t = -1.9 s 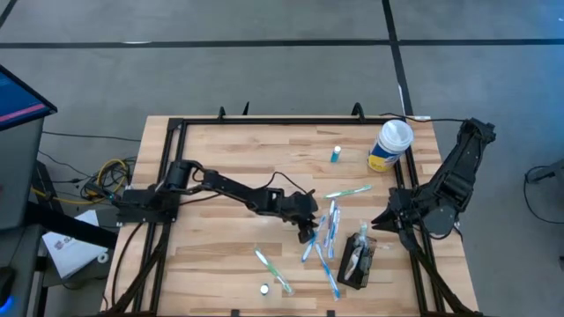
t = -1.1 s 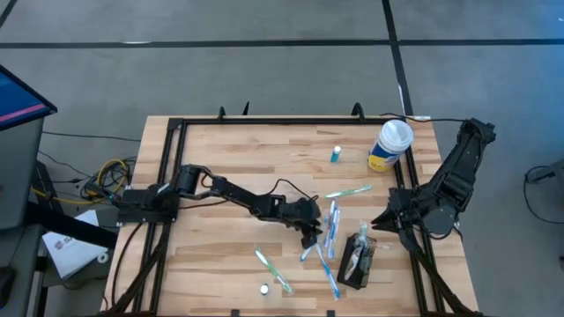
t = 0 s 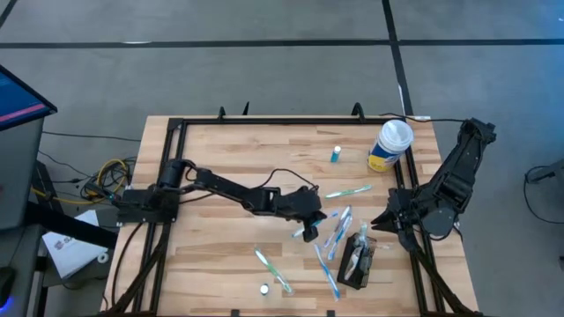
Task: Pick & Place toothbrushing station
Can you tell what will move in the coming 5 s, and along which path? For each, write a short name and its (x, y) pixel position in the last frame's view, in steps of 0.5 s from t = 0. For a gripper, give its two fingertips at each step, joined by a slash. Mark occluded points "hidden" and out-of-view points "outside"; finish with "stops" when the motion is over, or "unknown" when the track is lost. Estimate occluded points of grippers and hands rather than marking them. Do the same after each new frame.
blue wrapped toothbrush: (315, 225) (324, 212) (331, 206) (334, 207) (335, 209) (337, 209) (337, 210) (336, 213) stops
robot's left gripper: (325, 217)/(325, 217) (331, 204)/(331, 204) (338, 201)/(338, 201) (343, 201)/(343, 201) (343, 203)/(343, 203) (344, 202)/(344, 202) (344, 202)/(344, 202) (344, 202)/(344, 202) (343, 208)/(343, 208) stops
robot's right gripper: (371, 227)/(371, 223) (370, 224)/(370, 220) (367, 222)/(366, 217) (364, 216)/(364, 212) (354, 207)/(354, 202) (346, 208)/(346, 203) (345, 208)/(345, 203) (346, 213)/(346, 208) (346, 213)/(346, 208) (346, 213)/(345, 206) (340, 211)/(339, 204)

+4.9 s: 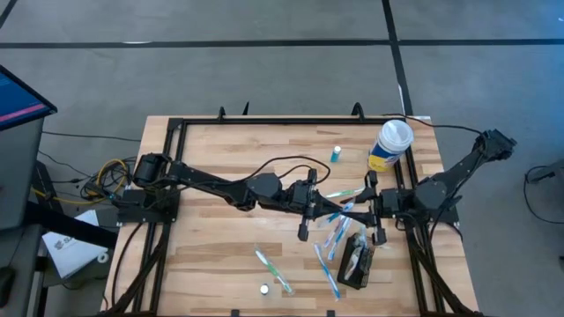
blue wrapped toothbrush: (336, 216) (337, 216) (337, 216) (336, 216) (345, 228) (354, 243) (366, 251) (371, 259) (376, 268) (375, 272) (372, 274)
robot's left gripper: (343, 209)/(343, 209) (343, 210)/(343, 210) (343, 208)/(343, 211) (342, 208)/(341, 216) (335, 204)/(334, 215) (333, 207)/(331, 217) stops
robot's right gripper: (340, 212)/(340, 203) (342, 212)/(342, 211) (342, 212)/(342, 211) (342, 212)/(342, 212) (351, 223)/(351, 223) (361, 238)/(361, 238) (372, 245)/(372, 245) (382, 250)/(382, 250) (386, 262)/(386, 262) (385, 276)/(385, 276) (376, 273)/(376, 272)

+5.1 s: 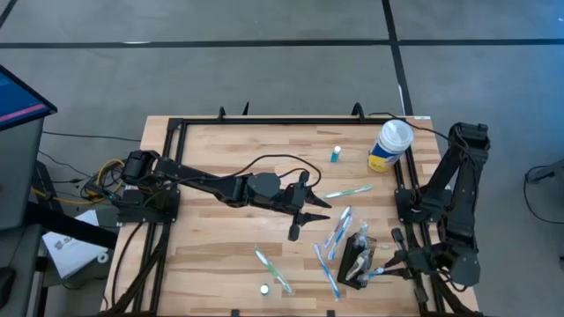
robot's left gripper: (331, 208)/(330, 218) (331, 208)/(330, 218) (331, 208)/(330, 218) (331, 208)/(330, 218) (331, 208)/(330, 218) (331, 208)/(330, 218) (328, 210)/(327, 219) (327, 195)/(328, 202) (326, 188)/(328, 195) stops
robot's right gripper: (375, 272)/(375, 272) (371, 273)/(371, 273) (367, 271)/(367, 270) (366, 274)/(365, 271) (366, 276)/(365, 270) (371, 278)/(369, 268) (379, 271)/(375, 262) (383, 264)/(379, 255) stops

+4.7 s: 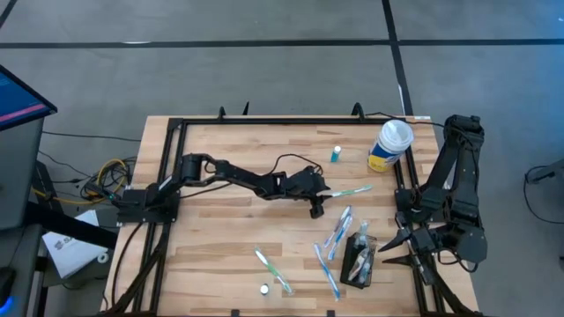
green wrapped toothbrush: (348, 192) (348, 192) (348, 193) (348, 193) (347, 193) (349, 188) (356, 182) (362, 182) (360, 190) (343, 188) (345, 194)
robot's left gripper: (329, 189)/(331, 195) (328, 192)/(329, 198) (326, 191)/(328, 197) (324, 194)/(326, 201) (325, 196)/(325, 197) (328, 192)/(328, 192) (331, 187)/(331, 187) (334, 186)/(334, 186) (331, 192)/(331, 192) (316, 193)/(316, 193) (317, 200)/(317, 200)
robot's right gripper: (382, 261)/(379, 252) (382, 261)/(379, 252) (382, 261)/(379, 252) (378, 258)/(375, 249) (378, 259)/(375, 250) (378, 259)/(375, 250) (378, 259)/(375, 250) (375, 251)/(373, 242) (373, 231)/(372, 223) (368, 212)/(370, 204) (363, 213)/(364, 205)

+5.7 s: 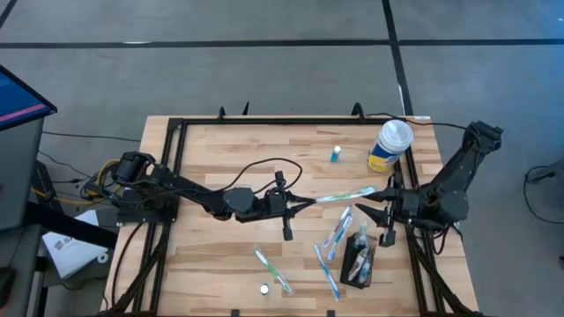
green wrapped toothbrush: (345, 195) (345, 195) (342, 190) (341, 189) (342, 191) (350, 205) (367, 230) (383, 245) (396, 255) (396, 257) (391, 258)
robot's right gripper: (356, 204)/(358, 195) (352, 203)/(353, 194) (351, 196)/(353, 187) (350, 187)/(351, 183) (352, 191)/(352, 190) (356, 203)/(356, 203) (378, 230)/(378, 230) (393, 241)/(393, 241) (404, 250)/(404, 250) (408, 254)/(408, 254) (395, 252)/(395, 252)

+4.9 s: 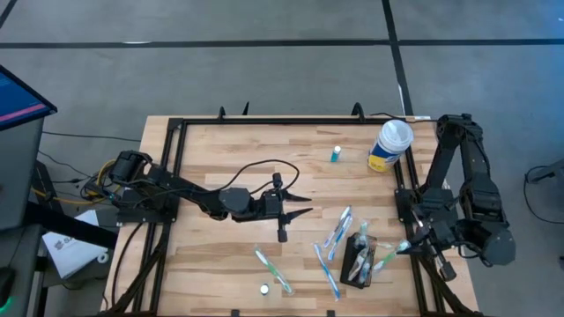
green wrapped toothbrush: (391, 257) (388, 263) (380, 266) (377, 268) (375, 271) (373, 274) (371, 275) (370, 271) stops
robot's right gripper: (396, 251)/(396, 251) (391, 259)/(391, 259) (385, 262)/(385, 262) (381, 260)/(381, 260) (379, 268)/(379, 267) (377, 271)/(377, 271) (374, 273)/(374, 273) (372, 268)/(372, 268) stops

